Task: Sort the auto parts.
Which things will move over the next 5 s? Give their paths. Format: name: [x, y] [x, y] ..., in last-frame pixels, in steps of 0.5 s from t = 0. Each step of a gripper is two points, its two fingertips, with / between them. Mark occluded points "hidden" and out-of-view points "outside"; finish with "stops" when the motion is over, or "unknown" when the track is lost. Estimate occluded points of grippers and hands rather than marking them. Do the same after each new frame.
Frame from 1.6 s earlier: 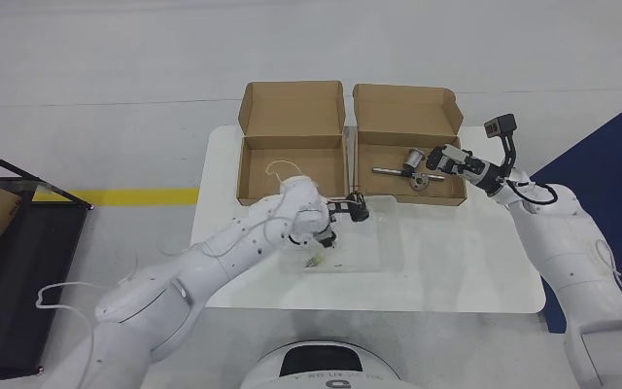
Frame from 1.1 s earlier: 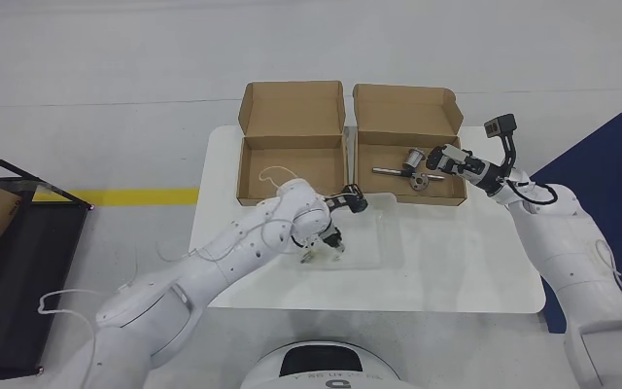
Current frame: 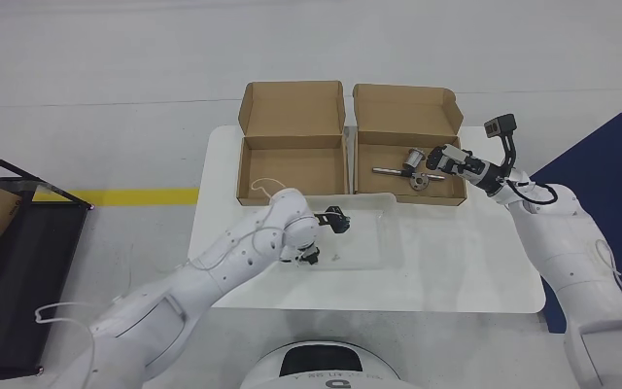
small metal sensor fitting: [304, 259] [304, 257] [304, 256] [320, 234] [333, 206] [334, 193] [320, 170] [316, 159] [328, 154] [331, 139] [324, 123]
left gripper: [313, 264]/[300, 256] [311, 262]/[301, 255] [309, 260]/[302, 254] [324, 237]/[320, 230] [335, 209]/[334, 202] [339, 193]/[337, 187] [324, 166]/[323, 161] [320, 157]/[318, 150] [332, 157]/[330, 146] [339, 148]/[332, 133] [327, 126]/[321, 114]

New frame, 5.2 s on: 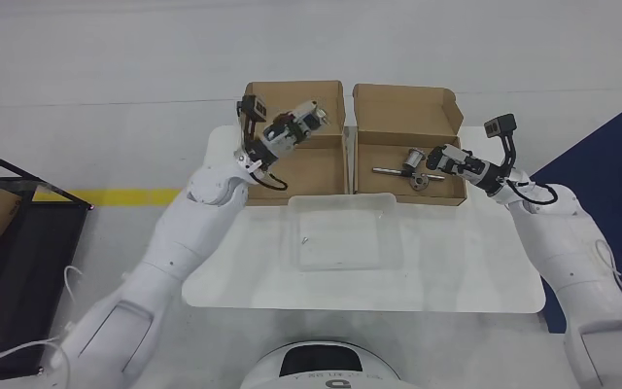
small metal sensor fitting: [322, 117] [328, 136] [293, 179] [295, 145] hidden hidden hidden [322, 168] stops
left gripper: [323, 117]/[316, 106] [329, 136]/[323, 127] [295, 182]/[291, 175] [303, 152]/[297, 148] [331, 156]/[314, 172] [342, 176]/[323, 183] [348, 237]/[328, 224] [331, 246]/[317, 236] [325, 243]/[313, 236] stops

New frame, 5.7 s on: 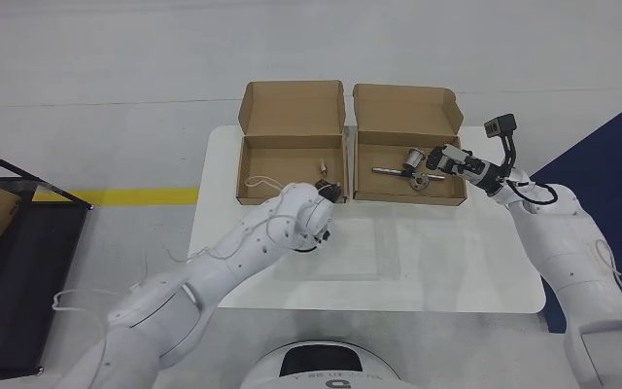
left gripper: [323, 242]/[312, 238] [324, 249]/[313, 243] [321, 253]/[311, 246] [322, 254]/[312, 247] [330, 254]/[318, 247] [337, 259]/[323, 249] [332, 263]/[321, 251] [323, 260]/[317, 250] [318, 254]/[313, 247] stops

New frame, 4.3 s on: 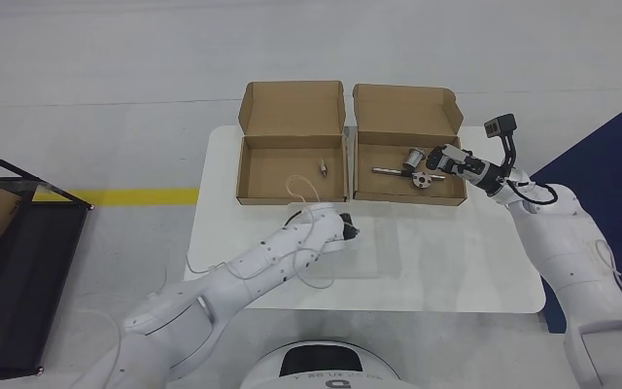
small silver screw: hidden hidden hidden hidden hidden hidden [347, 202] [343, 189] [343, 184] [339, 164] [330, 148]
left gripper: [317, 251]/[312, 245] [317, 251]/[313, 246] [317, 252]/[314, 248] [321, 246]/[318, 243] [330, 233]/[327, 228] [340, 217]/[338, 212] [347, 202]/[346, 196] [343, 189]/[342, 184] [343, 185]/[342, 180] [340, 167]/[338, 160] [332, 152]/[329, 145]

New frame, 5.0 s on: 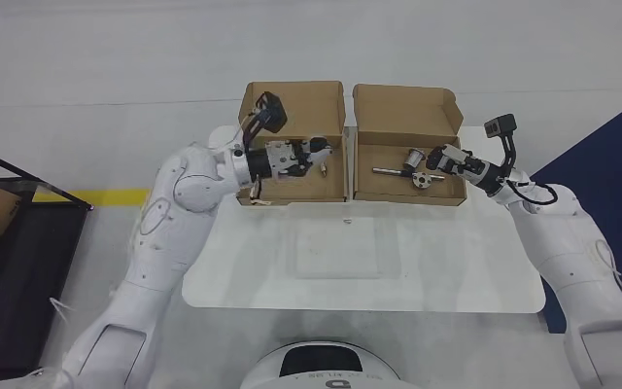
small silver screw: [330, 148] hidden hidden hidden hidden hidden hidden [321, 176] stops
left gripper: [332, 152]/[329, 145] [321, 157]/[318, 151] [309, 162]/[306, 157] [325, 202]/[315, 176] [340, 242]/[325, 195] [339, 250]/[332, 207] [338, 257]/[339, 219] [331, 259]/[335, 228] [337, 250]/[341, 223] [343, 246]/[348, 221] [347, 242]/[352, 219]

